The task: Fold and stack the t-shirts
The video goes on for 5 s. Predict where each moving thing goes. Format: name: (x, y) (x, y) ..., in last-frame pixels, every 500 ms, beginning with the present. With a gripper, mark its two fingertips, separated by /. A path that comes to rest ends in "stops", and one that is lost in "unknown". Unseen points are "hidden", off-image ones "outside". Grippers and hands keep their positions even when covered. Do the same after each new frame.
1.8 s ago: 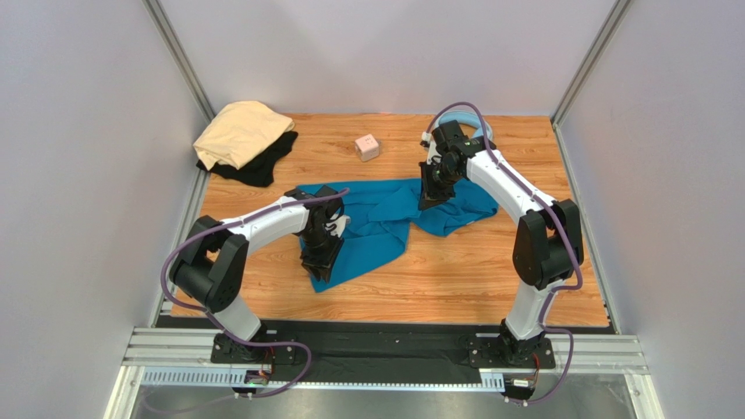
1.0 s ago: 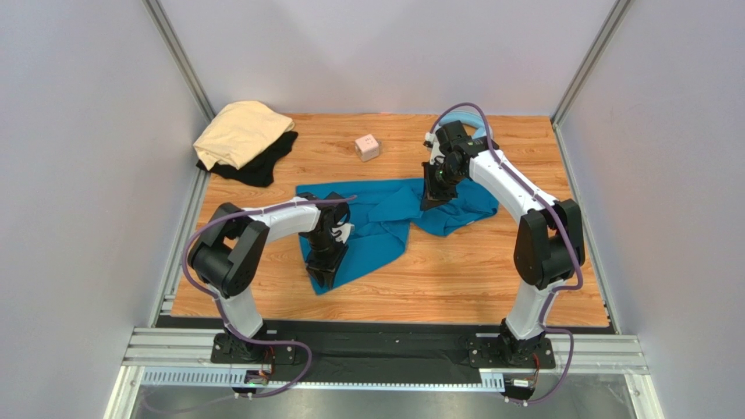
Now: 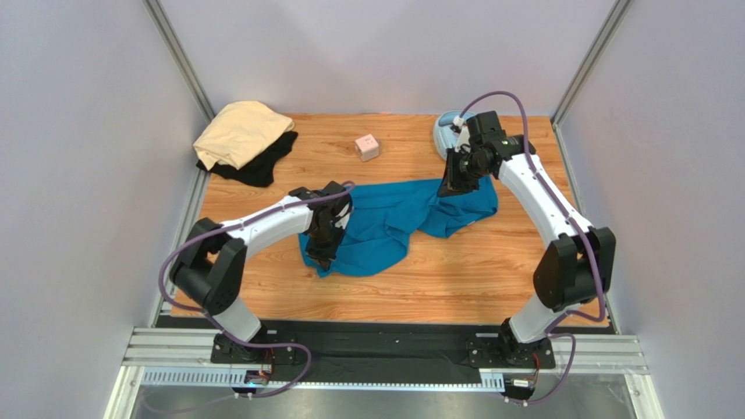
teal t-shirt: (387, 221) (391, 216) (391, 227) (393, 240) stops
robot's left gripper: (328, 269)/(328, 269) (310, 242)/(310, 242) (281, 239)/(281, 239) (275, 239)/(275, 239) (310, 263)/(317, 264) (315, 297)/(323, 297) (312, 308)/(319, 307) (308, 311)/(316, 309) (308, 315)/(315, 313) (318, 308)/(318, 308) (316, 299)/(316, 299)
robot's right gripper: (439, 194)/(439, 194) (462, 201)/(462, 201) (493, 226)/(493, 226) (511, 239)/(511, 239) (493, 252)/(493, 252) (480, 244)/(480, 244) (474, 234)/(474, 234) (474, 233)/(474, 233) (470, 229)/(470, 229) stops

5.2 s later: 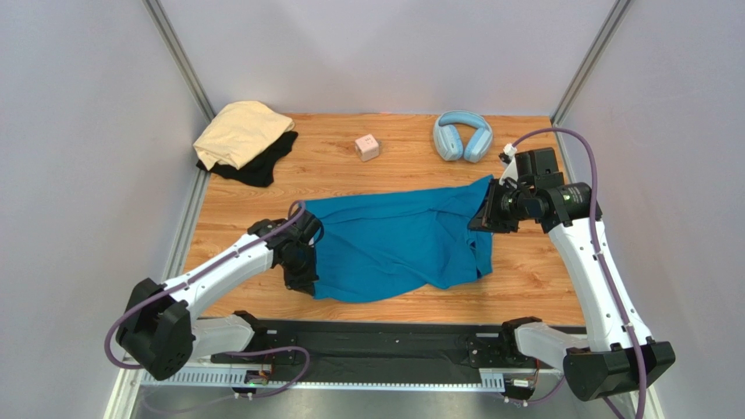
robot's left gripper: (314, 293)/(314, 293) (301, 267)/(301, 267) (276, 252)/(276, 252) (258, 242)/(258, 242) (260, 244)/(260, 244) (267, 245)/(267, 245) (277, 232)/(277, 232) (284, 228)/(284, 228) (282, 223)/(282, 223) (279, 242)/(279, 242) (269, 242)/(269, 242)
robot's right gripper: (470, 226)/(470, 226) (490, 223)/(490, 223) (507, 232)/(507, 232) (511, 219)/(511, 219) (486, 198)/(486, 198) (475, 207)/(475, 207) (474, 191)/(474, 191) (476, 179)/(476, 179) (493, 180)/(493, 180) (497, 217)/(497, 217) (500, 221)/(500, 221)

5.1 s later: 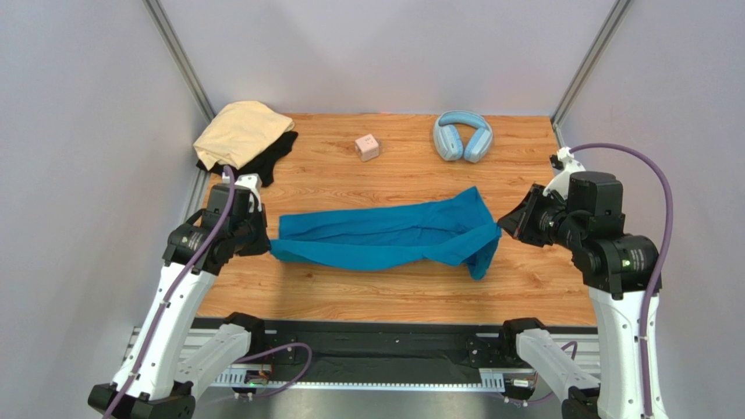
robot's left gripper: (269, 243)/(269, 243) (279, 245)/(279, 245) (280, 234)/(280, 234) (280, 234)/(280, 234) (282, 228)/(282, 228) (282, 227)/(282, 227) (273, 229)/(280, 228) (277, 205)/(289, 204) (318, 237)/(328, 239) (325, 242)/(334, 244) (321, 251)/(328, 252)
robot's right gripper: (501, 221)/(501, 221) (486, 205)/(486, 205) (484, 193)/(484, 193) (485, 193)/(485, 193) (478, 187)/(478, 187) (474, 189)/(474, 189) (473, 190)/(473, 190) (470, 190)/(475, 192) (482, 201)/(493, 204) (466, 259)/(483, 262) (464, 268)/(483, 270)

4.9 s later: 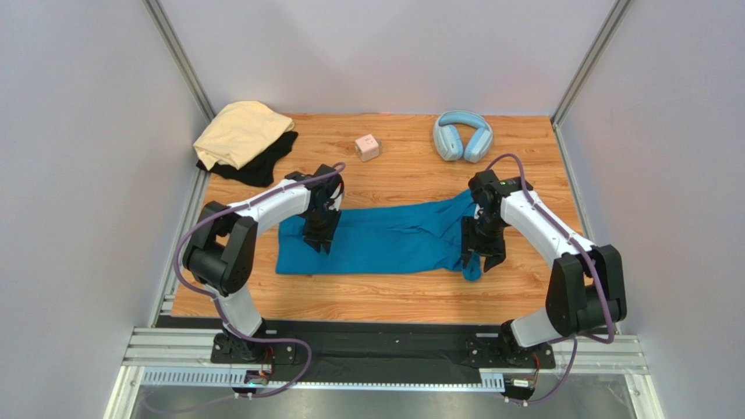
robot's left gripper: (321, 251)/(329, 252) (324, 254)/(324, 254) (323, 257)/(323, 257) (318, 265)/(318, 265) stops
robot's right gripper: (465, 267)/(484, 269) (465, 268)/(476, 268) (475, 262)/(475, 262) (500, 245)/(500, 245) (500, 238)/(516, 237) (485, 261)/(501, 264) (472, 271)/(488, 273) (475, 272)/(490, 272) (486, 272)/(486, 272) (503, 259)/(504, 259) (516, 232)/(524, 231)

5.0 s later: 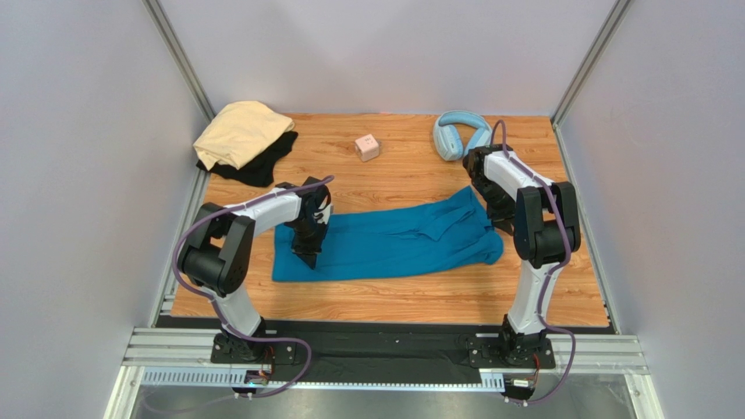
teal t-shirt: (391, 241) (391, 241) (389, 242) (388, 243) (381, 239) (367, 230) (365, 229) (365, 229) (365, 238) (365, 250) (371, 254)
robot's left gripper: (314, 267)/(314, 267) (314, 267)/(314, 267) (322, 257)/(323, 257) (333, 274)/(333, 274) (329, 283)/(329, 283) (325, 287)/(325, 287) (336, 262)/(340, 262) (328, 253)/(332, 253) (333, 272)/(333, 272) (351, 295)/(351, 295) (371, 298)/(371, 298)
robot's right gripper: (514, 233)/(521, 232) (491, 228)/(499, 228) (477, 258)/(485, 258) (475, 261)/(483, 261) (472, 240)/(478, 239) (454, 205)/(460, 204) (437, 185)/(448, 185) (431, 194)/(443, 194) (431, 207)/(431, 207) (422, 203)/(422, 203) (402, 187)/(412, 188)

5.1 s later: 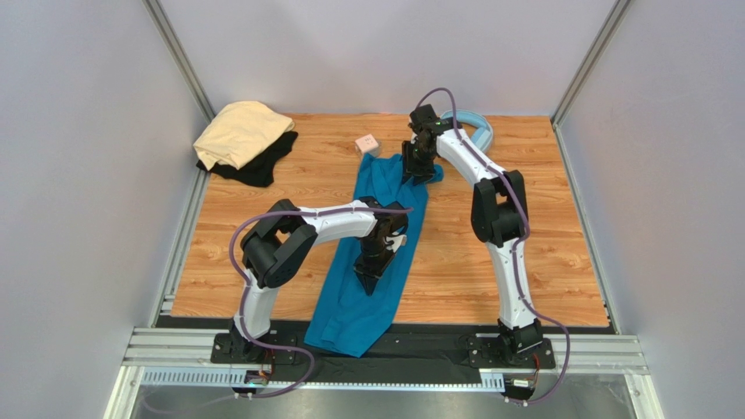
robot's left gripper: (371, 294)/(371, 294) (371, 247)/(373, 247) (369, 255)/(370, 256) (372, 257)/(373, 258) (371, 261)/(371, 261) (370, 263)/(371, 263) (370, 263)/(371, 263) (377, 274)/(377, 274) stops
robot's right gripper: (405, 182)/(415, 183) (433, 170)/(445, 174) (426, 189)/(439, 194) (420, 185)/(432, 191) (429, 193)/(441, 200) (422, 164)/(433, 172) (424, 172)/(436, 181) (431, 176)/(439, 181) (432, 168)/(432, 168) (432, 164)/(442, 168) (438, 167)/(442, 168)

